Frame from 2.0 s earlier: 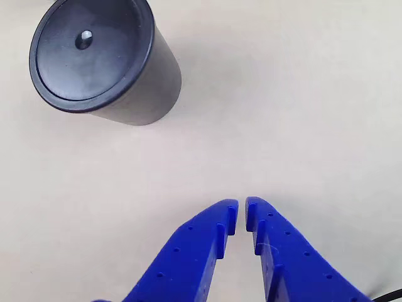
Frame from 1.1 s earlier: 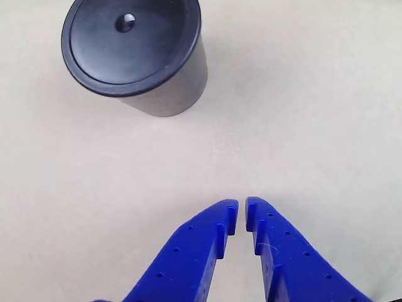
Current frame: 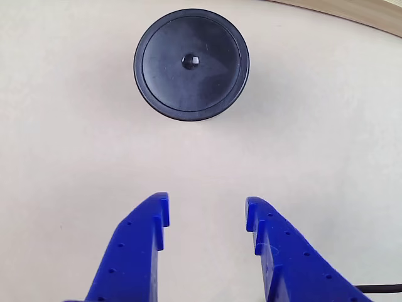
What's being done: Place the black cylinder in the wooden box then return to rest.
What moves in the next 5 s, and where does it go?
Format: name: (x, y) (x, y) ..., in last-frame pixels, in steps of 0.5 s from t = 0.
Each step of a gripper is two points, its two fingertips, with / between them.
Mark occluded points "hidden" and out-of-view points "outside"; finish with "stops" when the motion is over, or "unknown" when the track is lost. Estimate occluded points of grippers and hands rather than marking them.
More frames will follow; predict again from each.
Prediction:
black cylinder: (192, 65) (193, 106) (177, 164) (182, 175) (187, 186) (192, 197) (191, 213) (190, 223) (191, 216) (193, 216) (195, 208)
blue gripper: (165, 195)/(249, 199) (130, 195)/(249, 199) (127, 195)/(249, 199) (124, 195)/(249, 199) (120, 195)/(249, 199) (117, 196)/(249, 199) (117, 196)/(249, 199) (117, 196)/(249, 199) (119, 196)/(249, 199) (131, 195)/(250, 199) (135, 195)/(251, 199)

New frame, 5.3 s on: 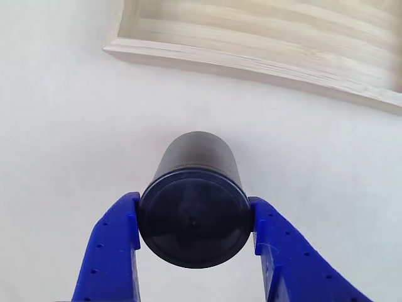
black cylinder: (195, 203) (195, 202) (195, 201) (195, 201) (195, 201) (195, 201) (195, 200) (193, 198) (189, 195) (182, 193) (180, 169)
blue gripper: (136, 195)/(251, 199) (136, 195)/(251, 199) (136, 195)/(251, 199) (136, 195)/(251, 199) (136, 195)/(251, 199) (136, 195)/(251, 199) (136, 195)/(251, 199) (130, 195)/(251, 199) (118, 196)/(250, 199) (113, 196)/(250, 199) (110, 196)/(249, 199)

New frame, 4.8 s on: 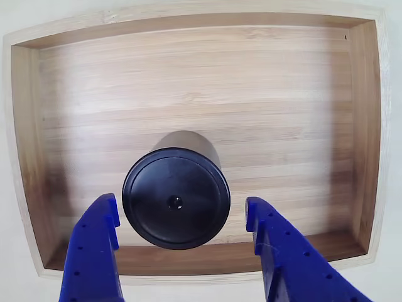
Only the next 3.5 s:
black cylinder: (177, 191) (185, 125) (192, 55) (195, 28) (197, 7) hidden hidden hidden
blue gripper: (111, 196)/(249, 199) (107, 196)/(249, 199) (137, 195)/(249, 199) (182, 198)/(249, 199) (229, 201)/(249, 199) (236, 202)/(249, 199) stops

